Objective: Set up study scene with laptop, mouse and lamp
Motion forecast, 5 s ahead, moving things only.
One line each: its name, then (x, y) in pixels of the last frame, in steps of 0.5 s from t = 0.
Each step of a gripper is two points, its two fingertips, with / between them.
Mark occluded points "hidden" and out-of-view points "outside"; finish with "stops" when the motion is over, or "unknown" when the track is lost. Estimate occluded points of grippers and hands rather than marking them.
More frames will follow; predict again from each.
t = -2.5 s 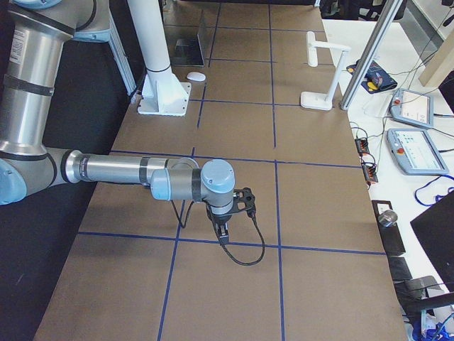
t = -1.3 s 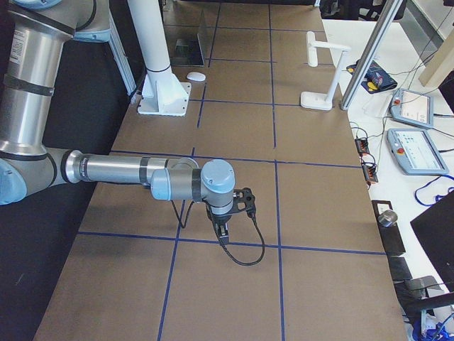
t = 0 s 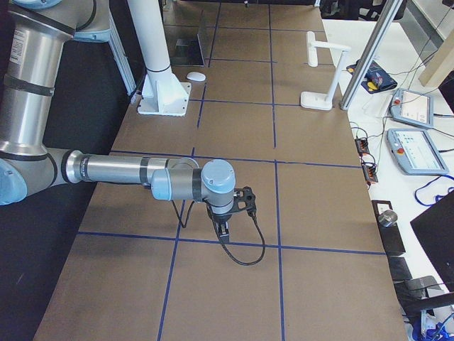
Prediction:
robot's left gripper: (256, 7)/(248, 10) (244, 16)/(233, 16) (226, 22)/(212, 19) (214, 32)/(201, 28) (208, 32)/(194, 27) (206, 30)/(192, 24) (205, 32)/(192, 26) (205, 33)/(193, 28) (206, 33)/(195, 29) (203, 32)/(200, 31) (206, 27)/(205, 27)

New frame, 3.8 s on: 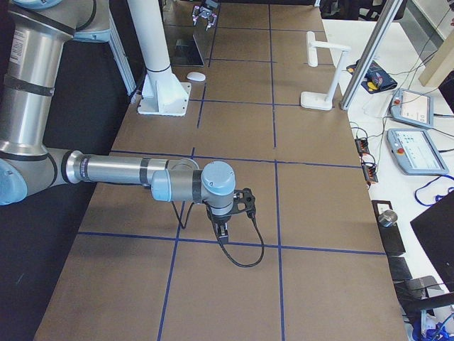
grey laptop: (191, 47) (192, 47) (193, 47) (194, 48) (205, 49) (217, 50) (230, 54) (244, 62) (257, 71) (262, 78) (266, 81)
robot's left gripper: (206, 33)/(194, 28) (202, 33)/(199, 32) (204, 29)/(202, 28) (211, 25)/(210, 25) (220, 25)/(219, 25) (234, 28)/(233, 27) (247, 26)/(247, 26) (263, 29)/(262, 29) (278, 46)/(277, 46) (286, 55)/(285, 55) (288, 59)/(286, 59)

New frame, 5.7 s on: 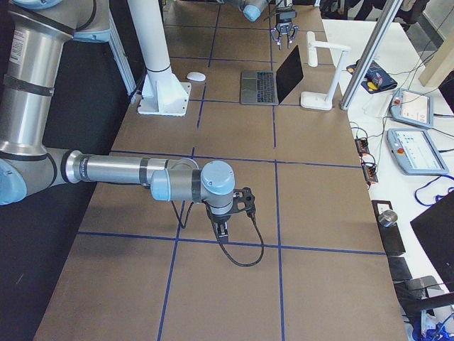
robot's left gripper: (289, 51)/(281, 52) (279, 37)/(267, 39) (272, 30)/(260, 33) (267, 5)/(259, 11) outside stops
robot's right gripper: (218, 215)/(222, 239) (218, 214)/(223, 239) (221, 208)/(226, 232) (227, 192)/(230, 215) (227, 167)/(226, 188) (211, 166)/(207, 185) (196, 169)/(191, 187) (185, 178)/(180, 194) (182, 181)/(177, 195) (179, 188)/(178, 190) (180, 187)/(178, 193)

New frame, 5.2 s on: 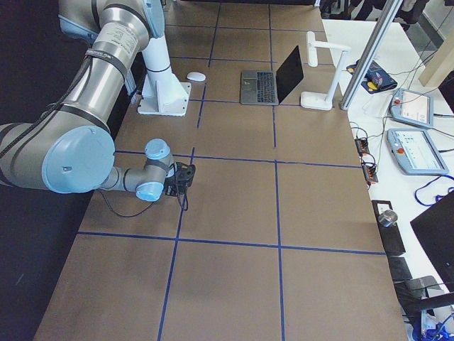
black mouse pad: (168, 179) (168, 178) (168, 176) (180, 167) (198, 154) (228, 127) (246, 116) (255, 118) (261, 119) hidden hidden
robot's left gripper: outside outside outside outside outside outside outside outside outside (251, 4)/(245, 7) (240, 17)/(234, 21)
robot's right gripper: (181, 186)/(178, 195) (181, 189)/(179, 196) (181, 189)/(181, 189) (189, 178)/(189, 178) (213, 161)/(213, 162) (244, 133)/(244, 133) (262, 118)/(262, 118) (272, 117)/(272, 118) (278, 114)/(275, 124) (277, 123)/(277, 138) (266, 151)/(272, 167)

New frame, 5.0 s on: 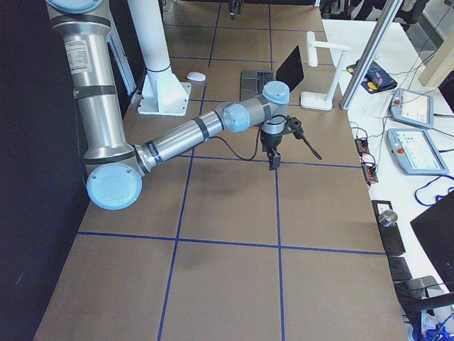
white computer mouse: (196, 77) (196, 77) (196, 77) (196, 77) (196, 77) (198, 76) (203, 75) (209, 73) (227, 84) (245, 99) (254, 110)
robot's left gripper: (240, 17)/(234, 21) (223, 39)/(218, 45) (205, 58)/(198, 65) (199, 71)/(193, 79) (198, 73)/(192, 81) (197, 76)/(194, 81) (200, 74)/(196, 79) (212, 74)/(208, 79) (229, 85)/(226, 90) (245, 99)/(244, 105) (259, 118)/(258, 125)
robot's right gripper: (266, 151)/(272, 167) (239, 193)/(249, 215) (221, 210)/(229, 234) (220, 211)/(228, 235) (220, 211)/(227, 236) (220, 211)/(227, 236) (220, 211)/(227, 236) (220, 213)/(226, 238) (220, 216)/(223, 242) stops

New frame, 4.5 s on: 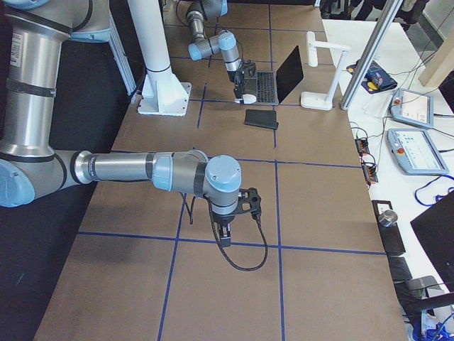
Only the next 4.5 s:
white computer mouse: (245, 99) (254, 110) (263, 121) stops
robot's left gripper: (245, 99)/(244, 105) (259, 118)/(258, 125) (265, 116)/(264, 125) (268, 104)/(266, 112) (253, 73)/(248, 80) (251, 41)/(243, 48) (253, 10)/(246, 16) outside/(243, 1) outside outside

